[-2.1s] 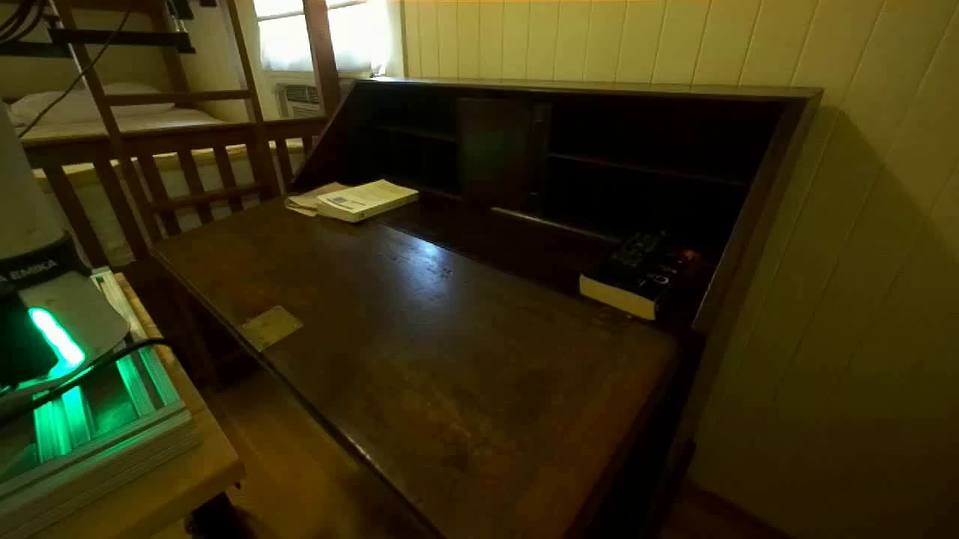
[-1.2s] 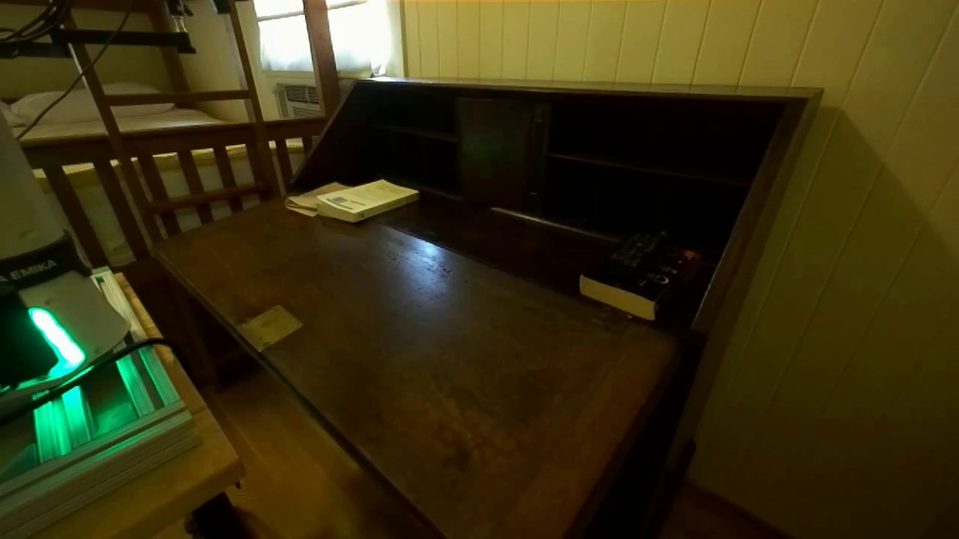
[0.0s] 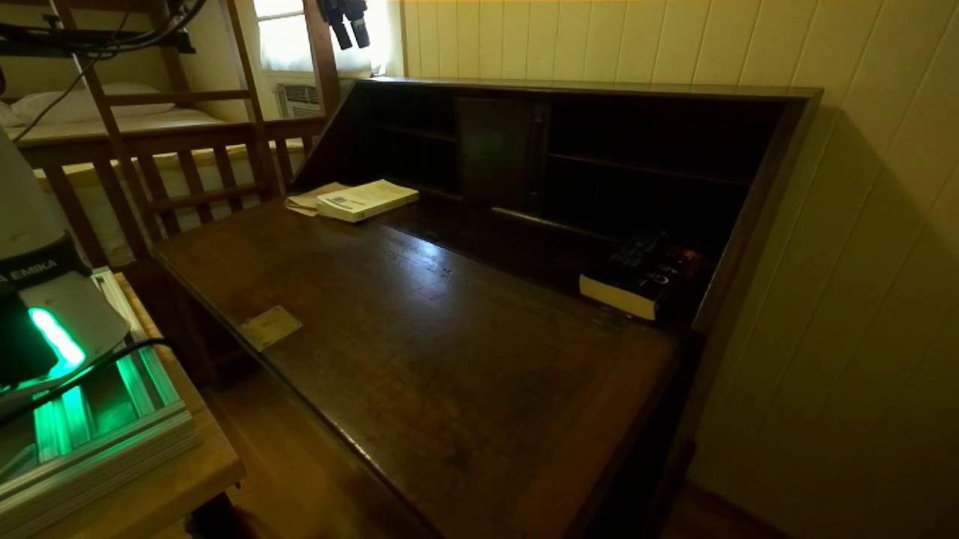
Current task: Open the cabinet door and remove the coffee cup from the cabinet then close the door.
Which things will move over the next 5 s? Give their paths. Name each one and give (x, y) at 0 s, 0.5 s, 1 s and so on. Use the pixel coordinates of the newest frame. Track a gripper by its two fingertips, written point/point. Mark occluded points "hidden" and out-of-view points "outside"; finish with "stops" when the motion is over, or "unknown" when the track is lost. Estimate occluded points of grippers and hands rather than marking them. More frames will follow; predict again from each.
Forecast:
gripper: (367, 46)/(351, 48) (372, 50)/(356, 52) (422, 73)/(401, 78) (452, 85)/(430, 92) (467, 90)/(447, 97) (474, 91)/(457, 99) (479, 94)/(462, 102) (478, 96)/(461, 105) (468, 87)/(454, 103) (465, 84)/(451, 103) (466, 69)/(449, 84)

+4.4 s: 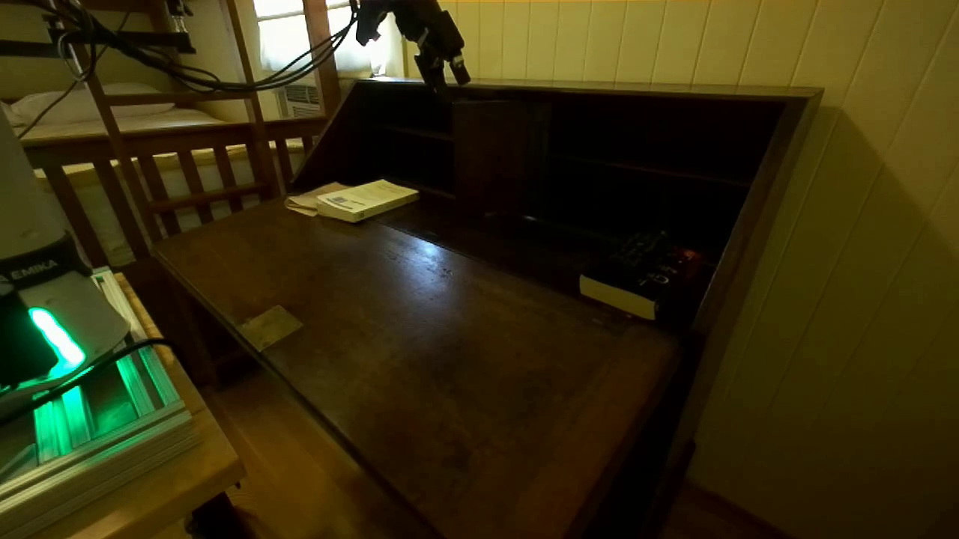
gripper: (466, 82)/(452, 101) (465, 76)/(449, 91) (470, 75)/(452, 86) (473, 102)/(454, 108) (477, 113)/(458, 119) (490, 105)/(469, 115) (493, 104)/(471, 118) (500, 86)/(477, 106) (487, 61)/(467, 78) (459, 60)/(445, 69) (453, 95)/(448, 95)

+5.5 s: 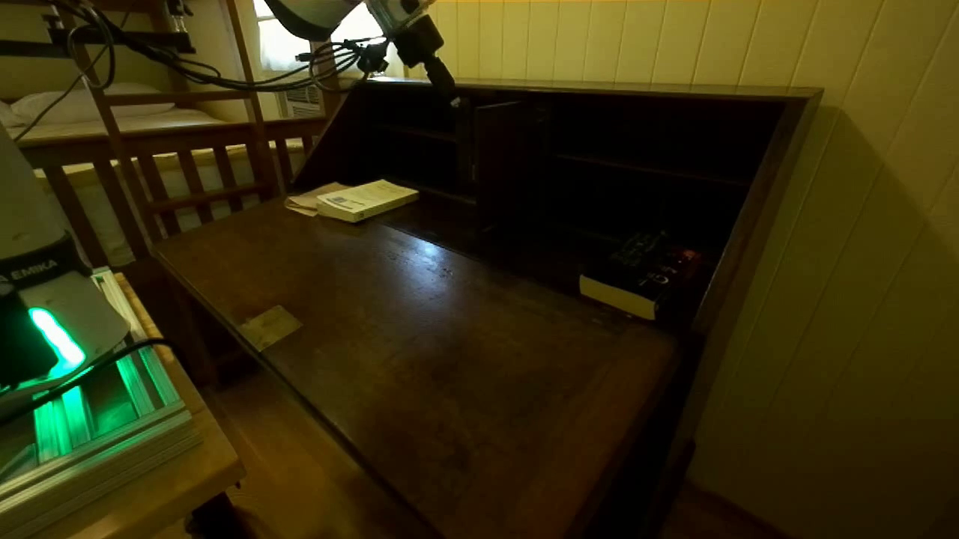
gripper: (466, 117)/(462, 112) (475, 137)/(471, 127) (481, 147)/(477, 134) (483, 154)/(479, 139) (484, 155)/(480, 140) (487, 158)/(485, 139) (491, 162)/(488, 142) (494, 162)/(491, 140) (495, 166)/(492, 143) (494, 171)/(493, 154) (493, 168)/(493, 165)

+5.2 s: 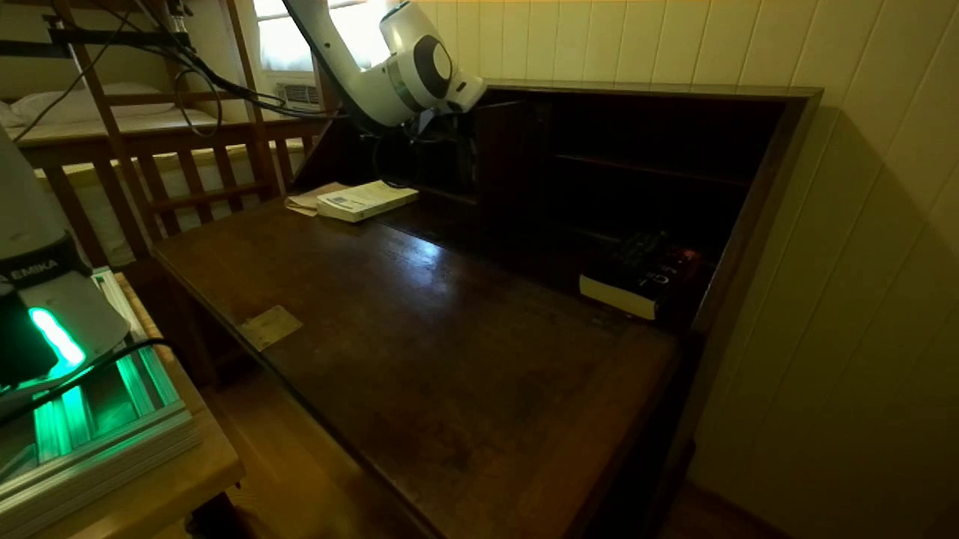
white patterned paper coffee cup: hidden hidden (478, 172) (454, 176) (430, 182) (409, 187) (398, 193) (397, 194) (395, 196) stops
gripper: (494, 167)/(494, 166) (491, 168)/(491, 167) (479, 165)/(479, 164) (453, 172)/(453, 171) (428, 177)/(428, 177) (406, 182)/(406, 181) (395, 188)/(396, 187) (395, 186)/(395, 185) (395, 190)/(399, 178) (393, 183)/(400, 163) (397, 171)/(404, 151)

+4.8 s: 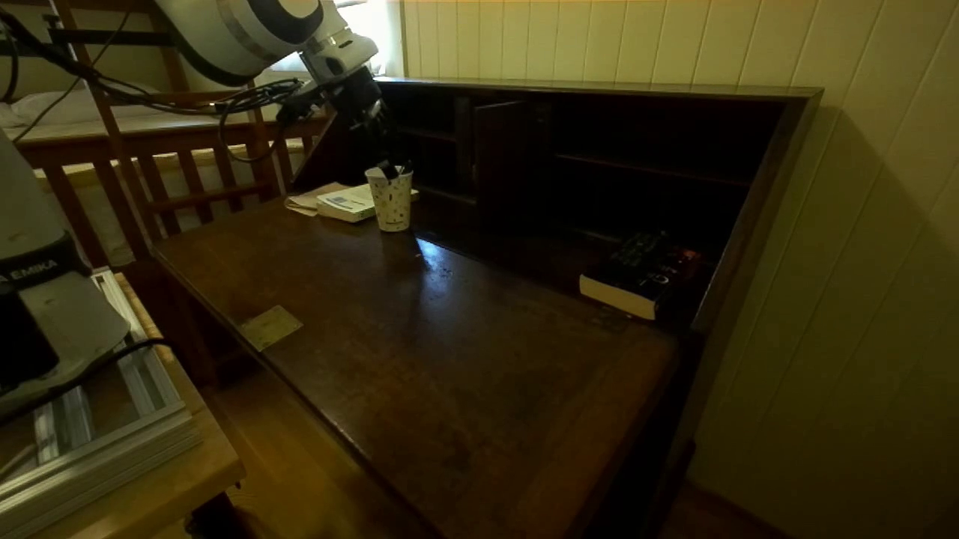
gripper: (395, 176)/(402, 157) (406, 156)/(414, 134) (431, 128)/(442, 103) (461, 112)/(463, 83) (457, 122)/(453, 93) (486, 112)/(476, 88) (481, 111)/(469, 88) (473, 114)/(456, 93) (484, 113)/(462, 95) stops

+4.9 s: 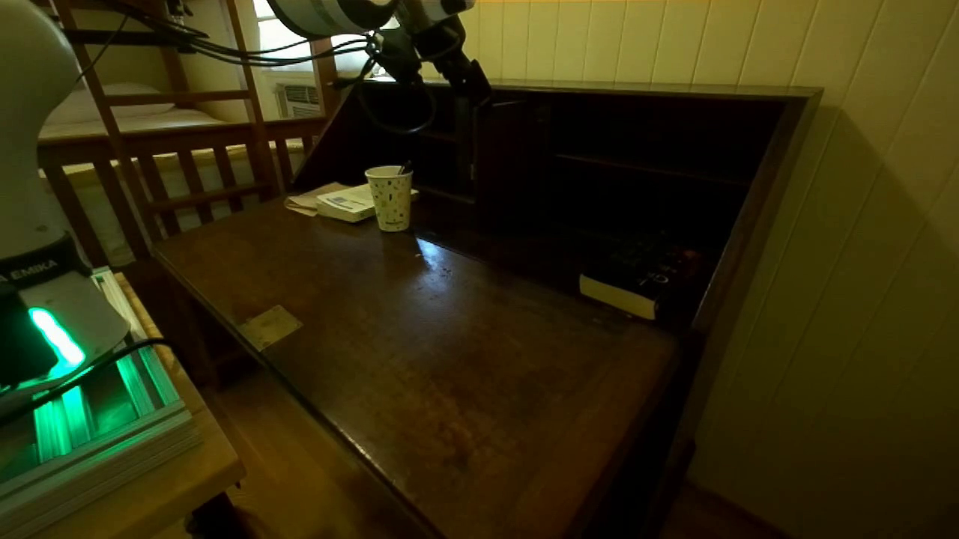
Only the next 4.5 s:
gripper: (488, 111)/(464, 93) (478, 110)/(453, 91) (475, 107)/(450, 89) (480, 109)/(455, 89) (490, 112)/(465, 91) (487, 109)/(463, 86) (471, 91)/(447, 66) (467, 92)/(447, 67) (459, 90)/(441, 69) (450, 95)/(428, 80)

